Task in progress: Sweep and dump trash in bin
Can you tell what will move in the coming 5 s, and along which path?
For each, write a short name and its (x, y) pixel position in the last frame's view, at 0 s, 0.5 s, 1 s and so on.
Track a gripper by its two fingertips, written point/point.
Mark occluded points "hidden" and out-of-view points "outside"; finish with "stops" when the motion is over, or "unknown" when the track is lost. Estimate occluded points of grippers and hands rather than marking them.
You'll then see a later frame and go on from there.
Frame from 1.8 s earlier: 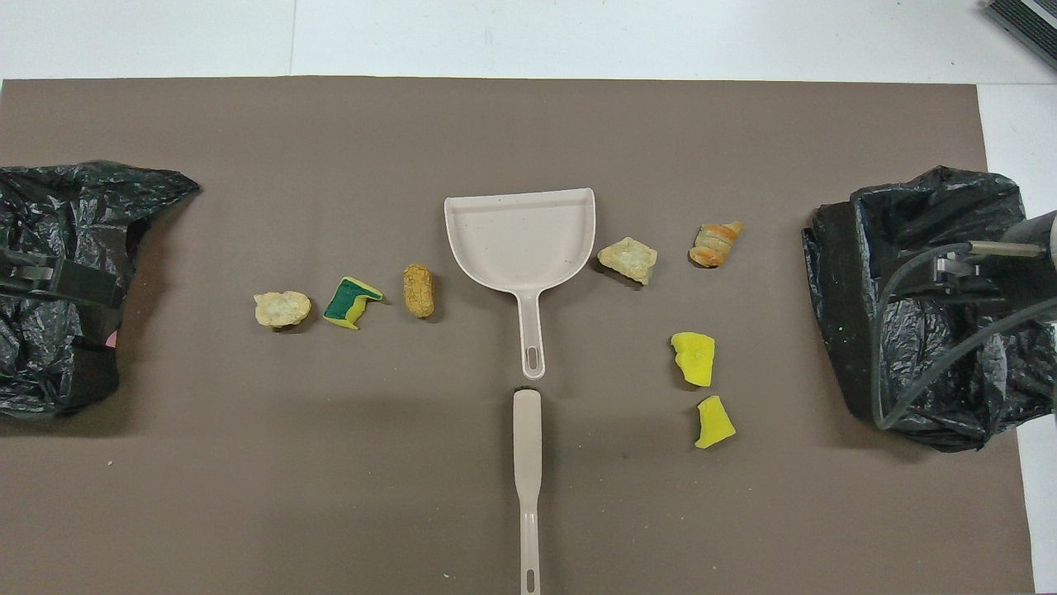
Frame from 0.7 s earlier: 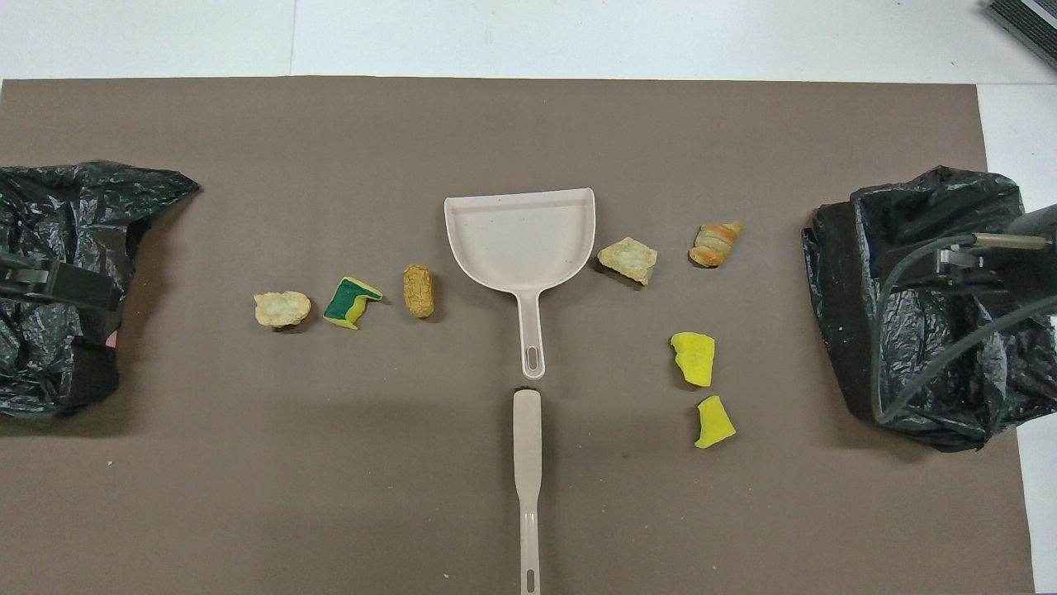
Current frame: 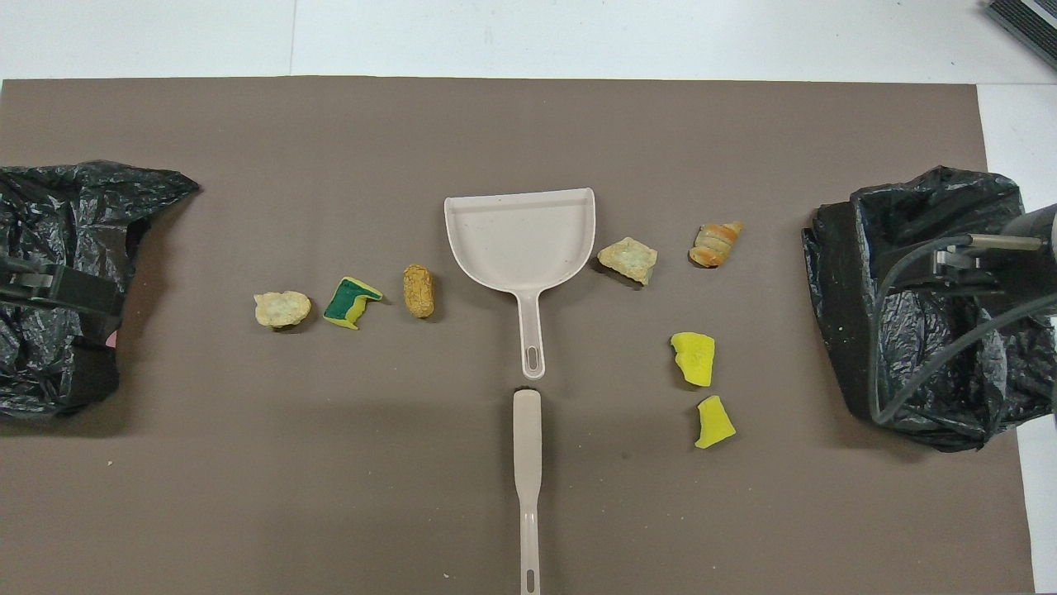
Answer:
robot's right gripper: (981, 296)/(884, 285) (979, 296)/(883, 285) (979, 296)/(883, 285) (979, 296)/(882, 286) (978, 296)/(882, 285) (946, 296)/(851, 289) (741, 278)/(662, 270) (620, 294)/(551, 288) (575, 306)/(511, 308) (563, 319)/(515, 322) (554, 325)/(524, 326)

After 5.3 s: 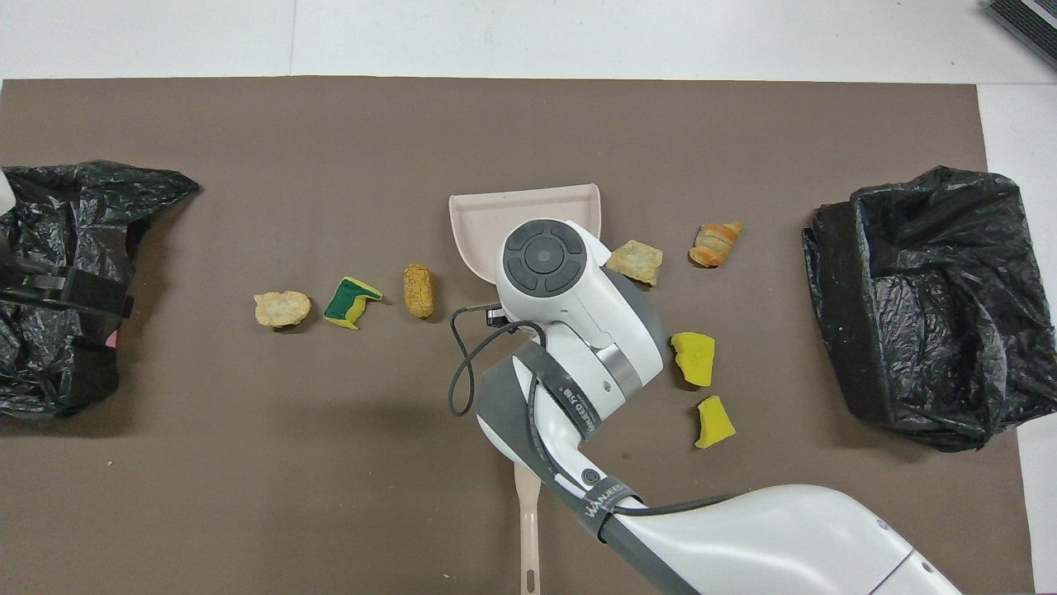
beige dustpan: (527, 255) (517, 223) (522, 224) (548, 233) (560, 247) (560, 257) (556, 264) (553, 267) (550, 270) (547, 273) (542, 274)
beige hand brush: (527, 491) (527, 491) (527, 491) (527, 491) (527, 491) (527, 491) (527, 491) (515, 484) (487, 466) (395, 391) (286, 337)
robot's left gripper: (122, 305)/(30, 294) (165, 315)/(78, 300) (290, 344)/(214, 328) (423, 414)/(356, 403) (538, 499)/(472, 493) (564, 533)/(499, 527) (565, 536)/(513, 532) (552, 536)/(516, 533) (500, 504)/(482, 505) (414, 428)/(394, 431) (309, 370)/(289, 376)
robot's right gripper: (549, 321)/(528, 322) (560, 284)/(540, 292) (587, 265)/(574, 280) (625, 242)/(619, 262) (635, 234)/(634, 255) (634, 236)/(637, 256) (631, 239)/(635, 259) (627, 241)/(630, 261) (624, 242)/(628, 262) (622, 245)/(625, 265) (618, 256)/(619, 276)

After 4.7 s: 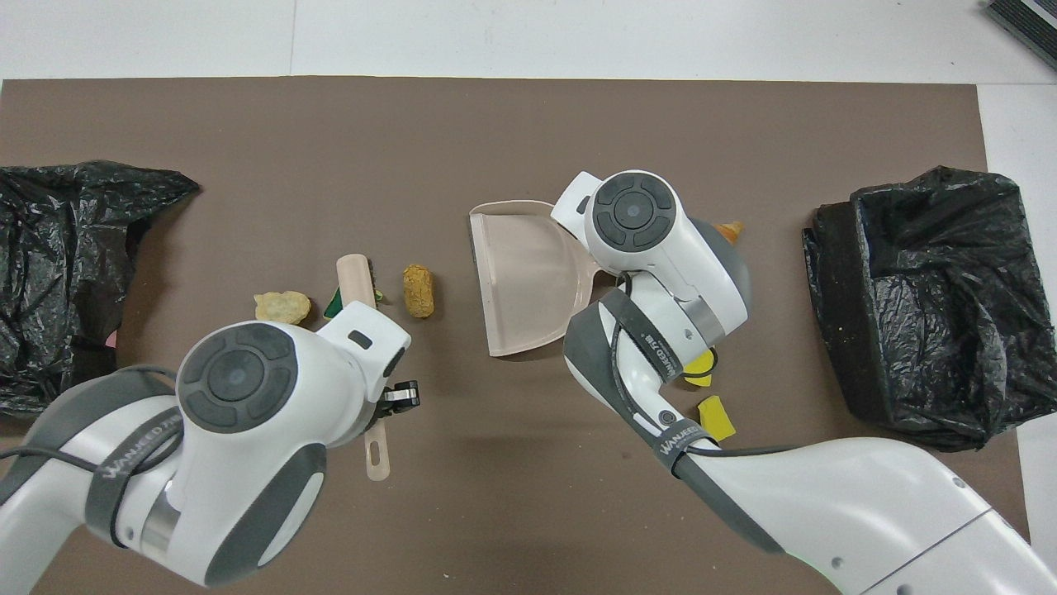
beige dustpan: (547, 274) (540, 274) (529, 283) (522, 288) (519, 291) (519, 291) (519, 291) (525, 285) (595, 248) (726, 259) (854, 272)
beige hand brush: (365, 365) (250, 324) (247, 345) (320, 357) (407, 367) (451, 362) (377, 321) (324, 306) (327, 348) (416, 423) (484, 482)
pale round pastry piece: (282, 309) (282, 309) (285, 309) (360, 316) (451, 319) (529, 307) (537, 301) (544, 296) (615, 263) (751, 275) (884, 290)
green and yellow sponge piece: (352, 302) (352, 302) (352, 302) (405, 300) (470, 291) (517, 273) (500, 277) (477, 295) (542, 255) (676, 274) (808, 292)
brown oblong nugget: (420, 291) (420, 291) (420, 291) (450, 281) (484, 267) (506, 253) (507, 256) (514, 250) (585, 209) (715, 217) (845, 228)
robot's left gripper: (385, 404)/(365, 408) (268, 362)/(249, 367) (248, 381)/(230, 385) (316, 387)/(299, 389) (420, 408)/(403, 406) (477, 407)/(460, 406) (383, 354)/(365, 357) (337, 342)/(319, 346) (338, 387)/(320, 389) (440, 465)/(422, 466) (503, 531)/(486, 533)
robot's right gripper: (621, 246)/(625, 266) (616, 260)/(616, 280) (605, 269)/(605, 289) (597, 276)/(597, 296) (596, 276)/(597, 296) (596, 276)/(597, 296) (597, 276)/(597, 296) (598, 274)/(598, 294) (685, 243)/(683, 266) (831, 257)/(829, 282) (984, 268)/(983, 295)

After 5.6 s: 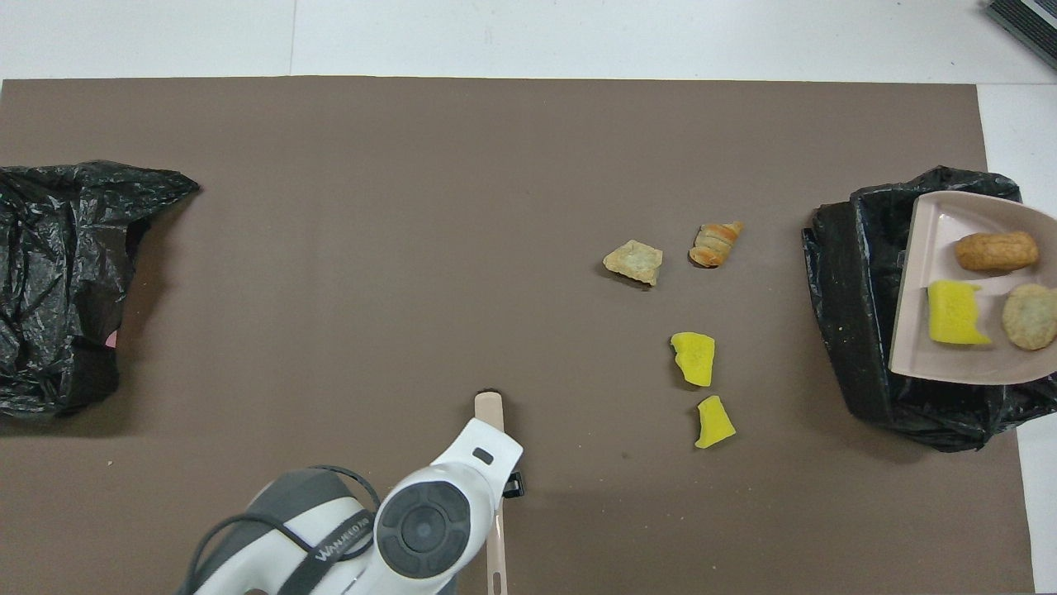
beige dustpan: (991, 291) (1015, 300) (1012, 319) (1025, 315) (959, 268) (790, 194) (610, 167) (537, 168) (505, 201) (494, 213) (497, 223)
pale round pastry piece: (1031, 316) (1052, 313) (922, 329) (893, 313) hidden hidden (892, 309) stops
green and yellow sponge piece: (958, 312) (989, 324) (932, 371) (922, 377) stops
brown oblong nugget: (996, 251) (1013, 256) (909, 276) (920, 246) hidden hidden (915, 246) stops
robot's left gripper: (501, 482)/(444, 496) (419, 382)/(352, 401) (325, 320)/(252, 337) (243, 267)/(166, 282) (120, 278)/(31, 287) (91, 289)/outside (93, 293)/outside stops
robot's right gripper: outside outside outside outside outside (918, 180)/(911, 208) (704, 195)/(686, 214) (571, 242)/(549, 247) (517, 276)/(496, 277) (503, 283)/(482, 283) (507, 290)/(486, 290)

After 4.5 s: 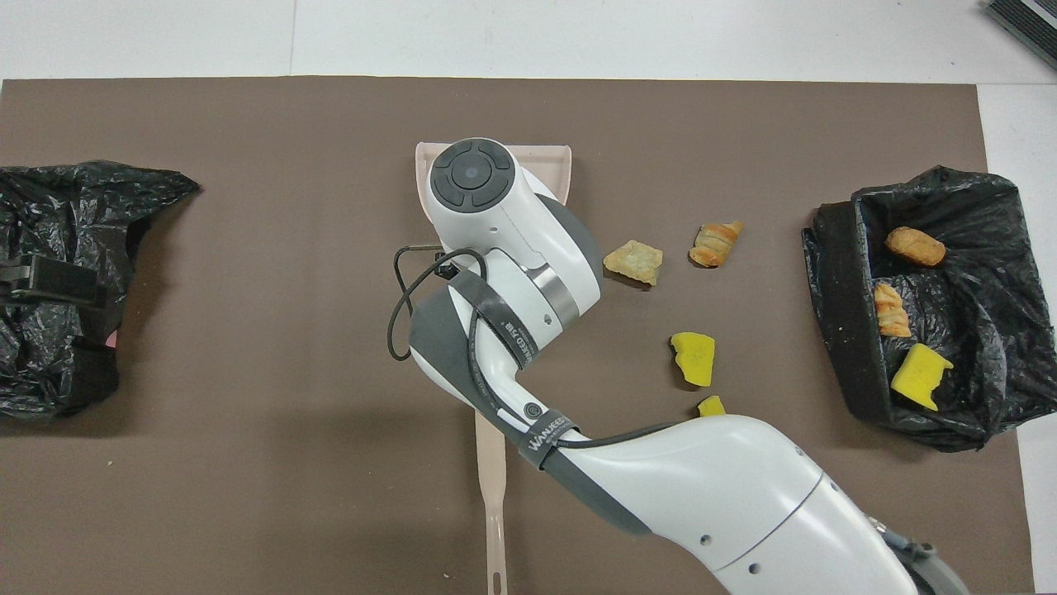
beige dustpan: (494, 213) (497, 223) (495, 231) stops
beige hand brush: (492, 493) (492, 493) (492, 493) (492, 493) (492, 493) (492, 493) (492, 493) (492, 493) (500, 493) (546, 470) (633, 464)
robot's left gripper: (95, 296)/outside (95, 297)/outside (98, 300)/(2, 304) (106, 306)/(12, 310) (229, 286)/(146, 285) (404, 280)/(336, 281) (478, 303)/(411, 304) (473, 306)/(408, 309) (506, 295)/(443, 305) (533, 309)/(474, 319) (518, 306)/(485, 312)
robot's right gripper: (504, 283)/(482, 283) (507, 290)/(486, 290) (507, 294)/(476, 293) (523, 286)/(458, 281) (579, 368)/(502, 361) (553, 483)/(483, 475) (535, 540)/(471, 536) (532, 552)/(471, 551) (514, 546)/(489, 545) (540, 521)/(521, 519) (627, 524)/(609, 519)

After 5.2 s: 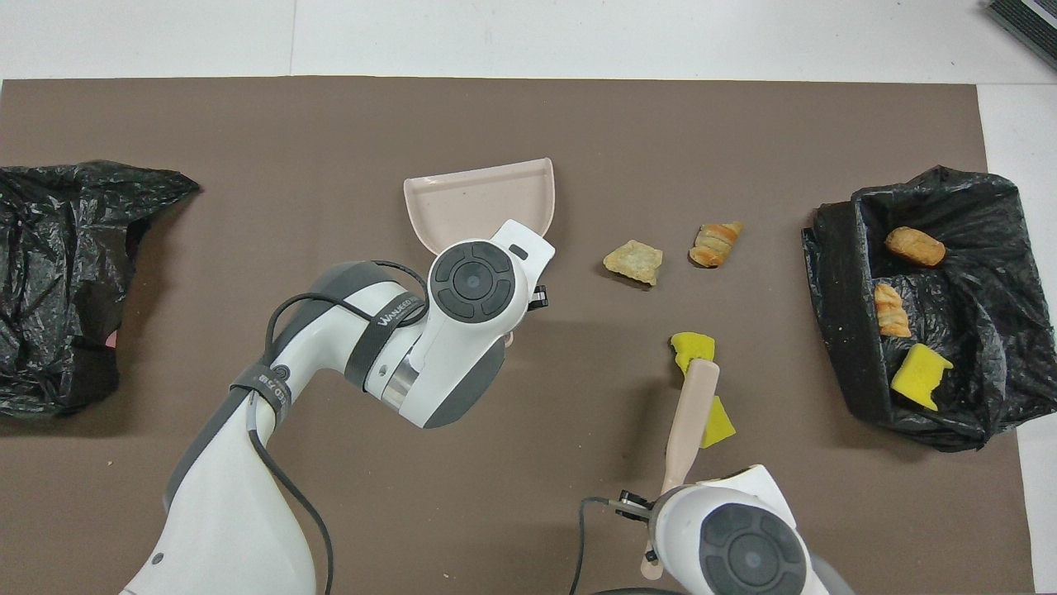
beige dustpan: (484, 230) (466, 228) (464, 233) (469, 263) (485, 286) (502, 310) (507, 307) stops
beige hand brush: (679, 468) (738, 461) (737, 473) (717, 458) (660, 429) (602, 400) (582, 381) (641, 316) (723, 283) (771, 278) (728, 283)
tan angular bread chunk: (634, 261) (634, 261) (634, 261) (634, 261) (622, 252) (610, 243) stops
orange striped mini croissant: (715, 245) (715, 245) (715, 245) (715, 245) (715, 245) (715, 245) (715, 245) (715, 245) hidden (715, 245) (687, 257)
yellow squarish sponge piece: (694, 357) (694, 357) (694, 357) (694, 357) (640, 327) (585, 296) (545, 289) stops
yellow wedge sponge piece: (713, 423) (713, 423) (709, 421) (697, 415) (637, 386) (577, 357) (542, 355) (540, 345) stops
robot's left gripper: (510, 306)/(490, 309) (488, 302)/(467, 305) (423, 296)/(404, 287) (388, 306)/(377, 288) (399, 335)/(394, 314) (413, 341)/(408, 321) stops
robot's right gripper: (670, 521)/(651, 513) (725, 512)/(706, 502) (736, 541)/(717, 531) (707, 506)/(690, 497) (659, 432)/(643, 424) (599, 450)/(582, 446) (571, 441)/(552, 439) (650, 349)/(631, 348) (763, 328)/(743, 329) (802, 322)/(783, 323) (751, 324)/(734, 328)

